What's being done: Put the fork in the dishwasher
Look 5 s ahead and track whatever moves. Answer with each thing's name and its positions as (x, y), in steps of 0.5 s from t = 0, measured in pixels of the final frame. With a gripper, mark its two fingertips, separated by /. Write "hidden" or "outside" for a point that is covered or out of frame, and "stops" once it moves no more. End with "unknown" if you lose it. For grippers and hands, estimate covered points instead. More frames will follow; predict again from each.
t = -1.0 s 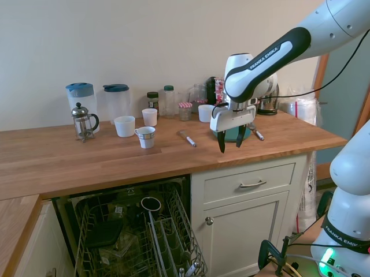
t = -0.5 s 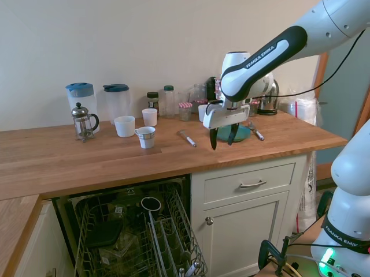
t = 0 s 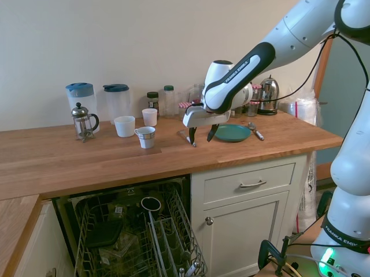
white-handled metal fork: (188, 139) (188, 139) (188, 139) (189, 138) (189, 137) (189, 135) (192, 129) (197, 129) (203, 151) (202, 176) (196, 200)
robot gripper: (192, 145)/(208, 142) (186, 145)/(203, 142) (185, 146)/(201, 143) (187, 145)/(200, 143) (190, 143)/(199, 141) (192, 141)/(197, 140) (197, 133)/(201, 132) (205, 132)/(209, 130) (215, 150)/(218, 146) (215, 174)/(216, 168) (207, 196)/(208, 190)

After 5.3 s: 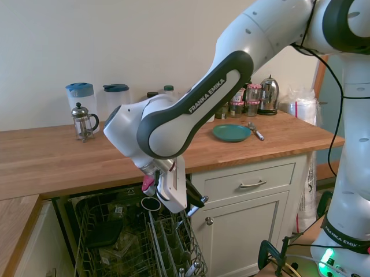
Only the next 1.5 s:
white-handled metal fork: (192, 212) (187, 218) (183, 224) (180, 228)
robot gripper: (202, 207)/(202, 201) (196, 213)/(197, 207) (190, 219)/(191, 213) (186, 223)/(187, 216)

